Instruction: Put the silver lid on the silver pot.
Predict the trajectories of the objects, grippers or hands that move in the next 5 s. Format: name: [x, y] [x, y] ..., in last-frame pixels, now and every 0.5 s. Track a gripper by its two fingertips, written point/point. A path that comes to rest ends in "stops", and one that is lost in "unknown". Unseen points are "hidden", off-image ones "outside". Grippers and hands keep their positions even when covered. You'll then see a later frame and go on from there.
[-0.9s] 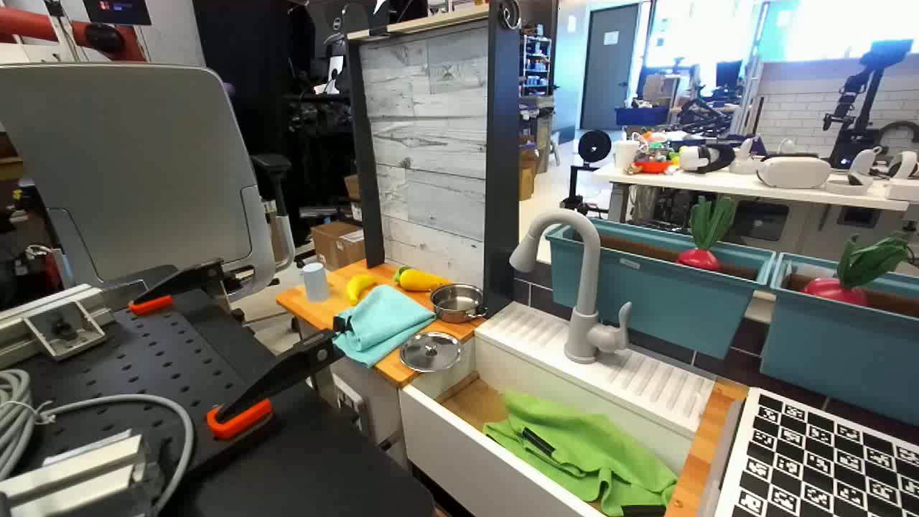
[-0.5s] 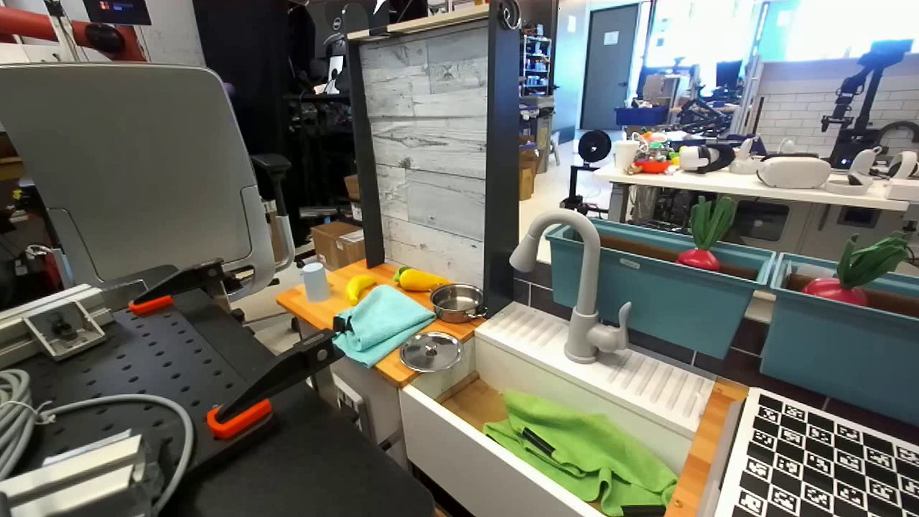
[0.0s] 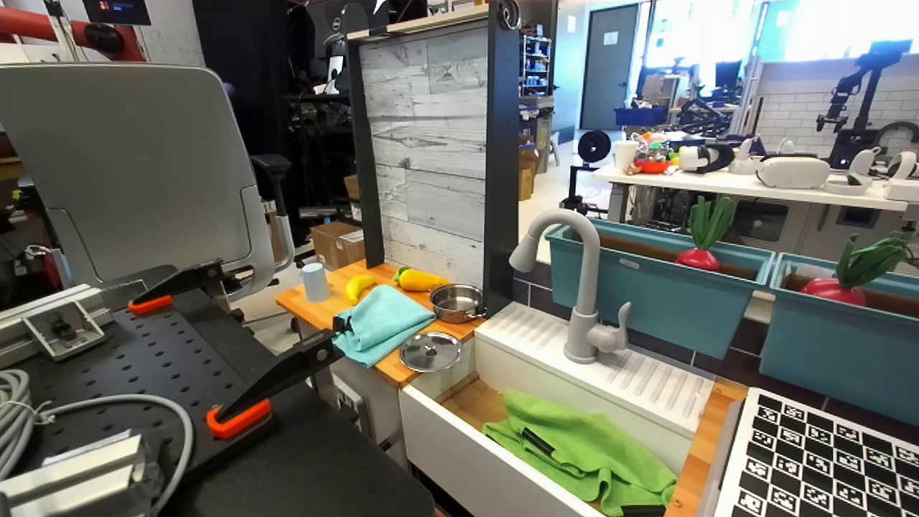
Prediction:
silver lid: [431, 352] [431, 352] [431, 352] [431, 352] [431, 352] [431, 352] [431, 352] [431, 352] [430, 351] [430, 351] [428, 330]
gripper: outside [293, 98]/[272, 94] [344, 218]/[325, 197] [380, 303]/[364, 274] [409, 351]/[396, 318] [428, 355]/[416, 321] [432, 356]/[420, 321] [429, 363]/[420, 334] [432, 353]/[429, 343] [430, 351]/[427, 343] [417, 337]/[415, 329]

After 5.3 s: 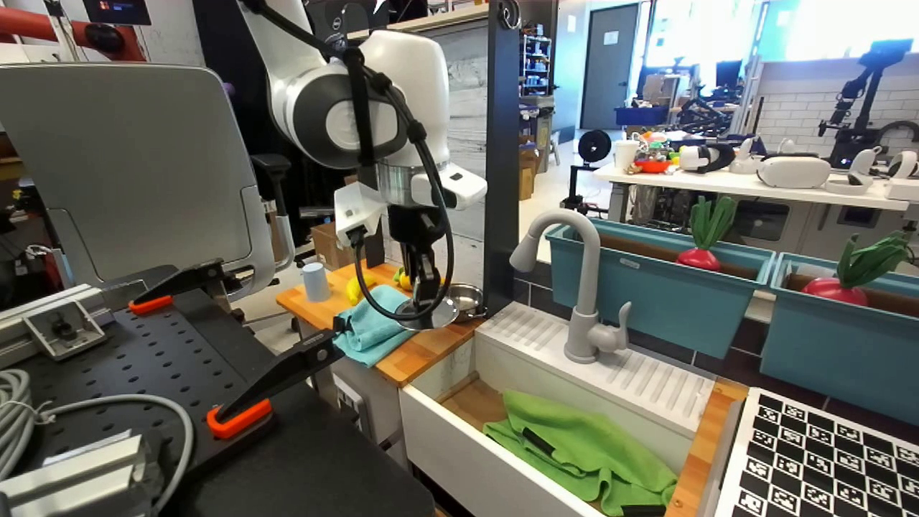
silver lid: [427, 313] [436, 294] [445, 274] [445, 287] [449, 297] stops
gripper: [423, 314]/[420, 307] [434, 287]/[431, 280] [441, 275]/[439, 269] [442, 286]/[440, 280] [447, 298]/[446, 292] [452, 294]/[452, 289] [451, 294]/[451, 288] [451, 297]/[451, 292] [452, 300]/[451, 287] [450, 300]/[447, 275] [426, 286]/[418, 263]

